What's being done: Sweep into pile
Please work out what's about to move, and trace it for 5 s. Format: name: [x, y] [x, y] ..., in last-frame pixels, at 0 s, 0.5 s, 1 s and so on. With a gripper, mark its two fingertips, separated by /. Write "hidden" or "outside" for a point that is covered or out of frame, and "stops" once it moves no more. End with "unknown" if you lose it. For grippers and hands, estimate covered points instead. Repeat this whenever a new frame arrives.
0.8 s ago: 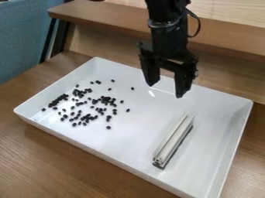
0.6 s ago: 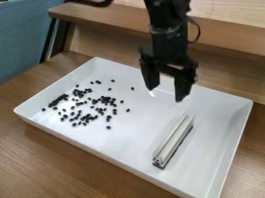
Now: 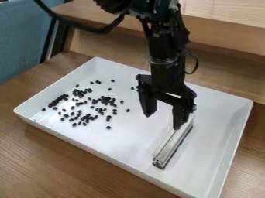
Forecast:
silver aluminum bar: [173, 141] [173, 141] [173, 141] [164, 135] [154, 130] [145, 124] [135, 121] [123, 116] [107, 111] [96, 108] [89, 105]
small black beans: [86, 105] [86, 105] [86, 105] [86, 105] [86, 105] [86, 105] [86, 104] [84, 104] [80, 103] [77, 102] [75, 101]
black robot gripper: [148, 116]/[176, 129] [148, 126]/[177, 139] [155, 138]/[185, 149] [150, 134]/[174, 143] [145, 129]/[162, 138] [139, 125]/[151, 132] [128, 122]/[139, 129] [116, 118]/[127, 125] [100, 112]/[111, 119] [89, 108]/[101, 115] [82, 106]/[93, 113]

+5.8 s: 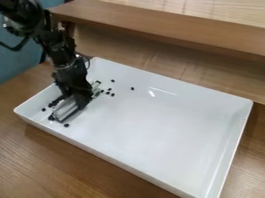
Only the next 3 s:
black robot gripper: [70, 102]/[81, 109] [70, 100]/[83, 106] [73, 90]/[89, 95] [76, 78]/[96, 81] [88, 75]/[111, 80] [102, 82]/[125, 88] [104, 87]/[128, 95]

